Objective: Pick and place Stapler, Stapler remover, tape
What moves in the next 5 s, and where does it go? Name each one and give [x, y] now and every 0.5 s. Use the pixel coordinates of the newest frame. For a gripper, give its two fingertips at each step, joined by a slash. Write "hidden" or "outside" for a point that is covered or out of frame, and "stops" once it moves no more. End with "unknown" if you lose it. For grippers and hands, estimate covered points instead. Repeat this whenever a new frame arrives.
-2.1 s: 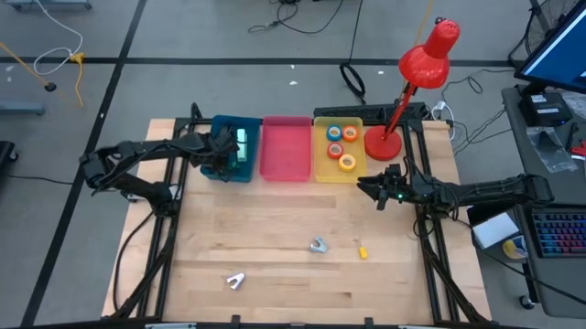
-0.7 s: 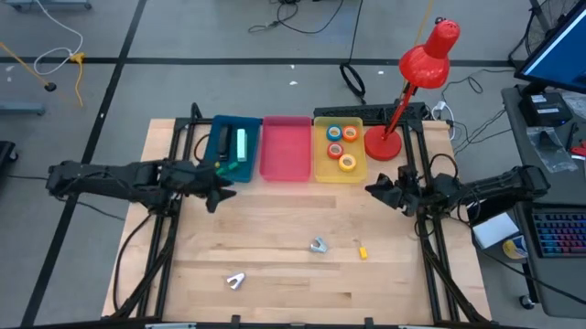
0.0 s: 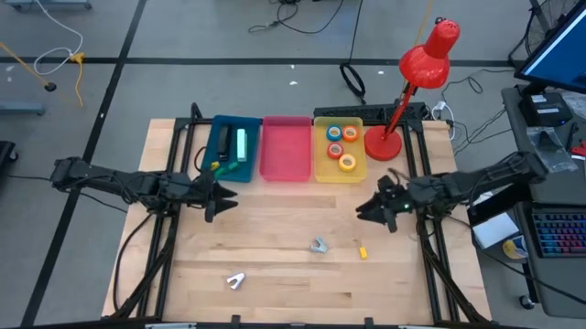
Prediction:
small yellow stapler: [363, 251] [363, 251] [363, 251] [363, 251] [363, 251] [363, 251] [363, 251] [356, 247] [347, 242] [336, 232] [320, 202]
robot's left gripper: [238, 195]/[239, 203] [238, 192]/[239, 202] [238, 192]/[239, 202] [238, 192]/[239, 202] [238, 192]/[239, 202] [238, 192]/[239, 202] [238, 192]/[239, 202] [237, 192]/[239, 202] [237, 192]/[239, 202] [242, 186]/[242, 195] [258, 187]/[258, 195]
robot's right gripper: [356, 216]/[356, 211] [367, 244]/[373, 243] [369, 256]/[376, 255] [367, 257]/[374, 256] [369, 255]/[377, 255] [363, 254]/[370, 254] [358, 257]/[365, 257] [358, 256]/[366, 257] [359, 256]/[363, 256] [330, 235]/[332, 236] [315, 201]/[316, 201]

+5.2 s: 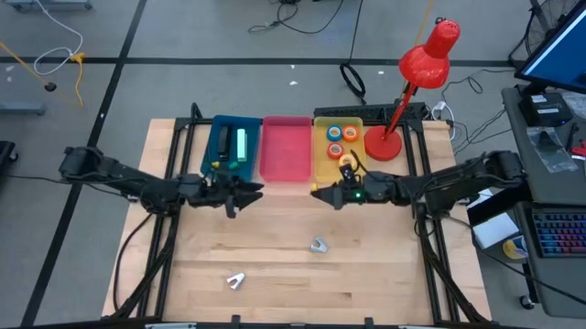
small yellow stapler: [314, 189] [296, 195] [291, 191] [290, 189] [290, 189] [289, 188] hidden hidden hidden hidden [287, 184]
robot's left gripper: [264, 186]/[264, 194] [279, 180]/[280, 188] [283, 182]/[284, 190] [284, 181]/[284, 188] [288, 181]/[288, 189] [297, 184]/[297, 191] [297, 183]/[297, 190] [297, 182]/[297, 187] [296, 185]/[296, 188] [295, 182]/[295, 184] [289, 178]/[289, 180]
robot's right gripper: [311, 193]/[312, 193] [293, 198]/[294, 196] [289, 195]/[290, 194] stops

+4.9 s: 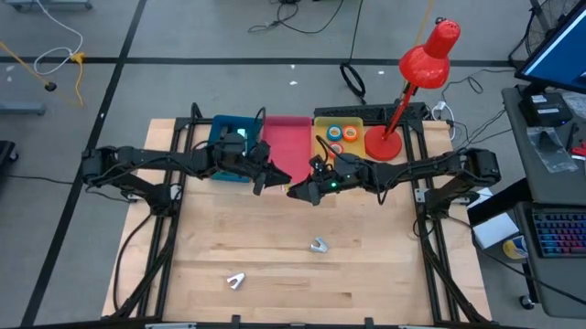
small yellow stapler: [287, 184] hidden hidden hidden hidden hidden hidden [233, 143] stops
robot's left gripper: [291, 179]/[291, 181] [270, 159]/[272, 161] [232, 136]/[235, 137] [232, 135]/[235, 136] [234, 141]/[237, 141] [231, 134]/[240, 136] [236, 135]/[243, 137] [241, 172]/[244, 177] [241, 185]/[245, 191] [249, 192]/[252, 199] [254, 196]/[257, 203]
robot's right gripper: [286, 195]/[289, 191] [287, 192]/[290, 188] [287, 190]/[290, 186] [287, 189]/[290, 185] [286, 187]/[289, 183] [286, 187]/[289, 183] [291, 203]/[292, 197] [312, 241]/[310, 233] [322, 243]/[322, 231] [324, 242]/[326, 231] [319, 244]/[321, 232]

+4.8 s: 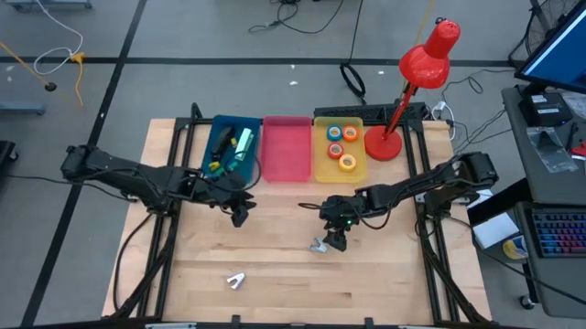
light blue staple remover: [319, 246] [318, 245] [316, 243] [309, 228] [297, 204] [292, 194] [292, 194] [292, 194] [291, 194] [291, 195] [286, 192]
robot's left gripper: [254, 196]/[258, 203] [253, 197]/[257, 204] [253, 197]/[257, 204] [253, 197]/[257, 204] [267, 197]/[269, 204] [280, 189]/[281, 196] [288, 194]/[288, 202] [289, 191]/[289, 199] [289, 195]/[289, 195] stops
robot's right gripper: [322, 242]/[324, 230] [319, 244]/[321, 234] [318, 239]/[319, 237] [312, 229]/[312, 228] [298, 196]/[298, 196] [294, 186]/[294, 186] [294, 186]/[294, 186] [294, 190]/[294, 190] [295, 190]/[295, 190] [294, 189]/[294, 188] [294, 188]/[295, 183]

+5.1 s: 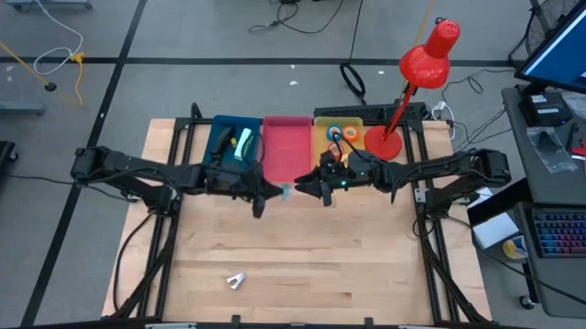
light blue staple remover: [285, 191] [278, 154] hidden hidden hidden [287, 139] stops
robot's left gripper: [284, 191]/[284, 191] [276, 142]/[276, 142] [285, 138]/[285, 138] [288, 135]/[288, 135] [288, 137]/[288, 138] [285, 134]/[288, 140] [259, 138]/[264, 146] [252, 180]/[256, 189] [240, 229]/[243, 238] [232, 254]/[235, 262] [229, 270]/[232, 279]
robot's right gripper: [294, 187]/[295, 182] [294, 186]/[295, 180] [294, 183]/[294, 176] [294, 183]/[294, 175] [294, 182]/[294, 175] [294, 182]/[294, 175] [306, 186]/[305, 178] [347, 176]/[345, 168] [363, 175]/[361, 170] stops

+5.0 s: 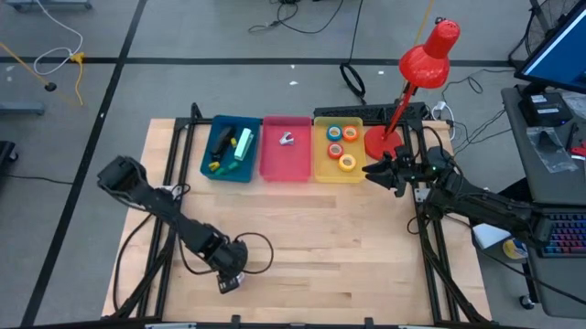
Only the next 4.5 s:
pale lilac staple remover: [236, 281] [236, 281] [236, 281] hidden [263, 234] [284, 175] [286, 154] stops
robot's left gripper: [229, 270]/[232, 279] [231, 267]/[234, 275] [233, 270]/[233, 272] [237, 266]/[237, 266] [262, 231]/[262, 231] [281, 172]/[281, 172] [283, 149]/[283, 149] [283, 151]/[283, 151] [280, 147]/[282, 152] [261, 144]/[264, 149]

